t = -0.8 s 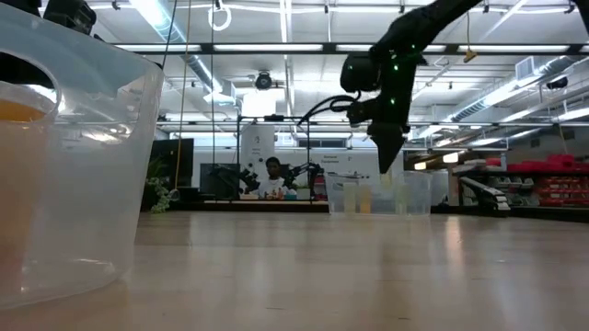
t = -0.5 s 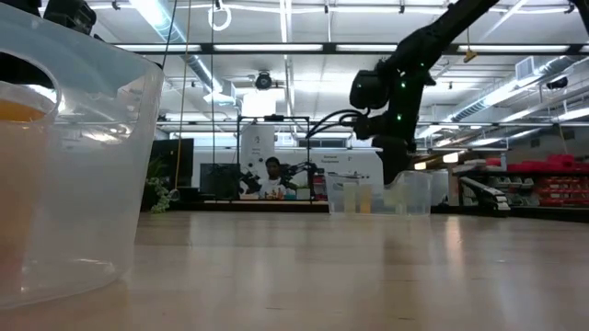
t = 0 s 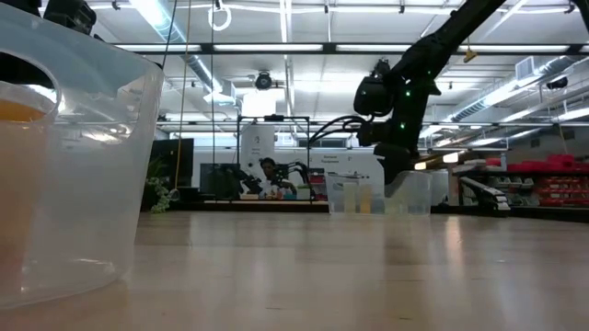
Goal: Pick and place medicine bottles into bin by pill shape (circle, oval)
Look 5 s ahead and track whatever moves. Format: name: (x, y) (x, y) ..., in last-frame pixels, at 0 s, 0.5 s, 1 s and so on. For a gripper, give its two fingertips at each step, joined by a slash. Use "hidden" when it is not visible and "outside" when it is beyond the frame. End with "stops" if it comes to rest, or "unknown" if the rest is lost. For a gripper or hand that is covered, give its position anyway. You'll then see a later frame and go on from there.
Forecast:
robot's right gripper: (387, 195)/(390, 194) (385, 197)/(389, 195) (371, 168)/(376, 167) (372, 103)/(380, 110) (405, 98)/(410, 110) (434, 94)/(432, 107) (445, 106)/(442, 120) (446, 115)/(444, 127) stops

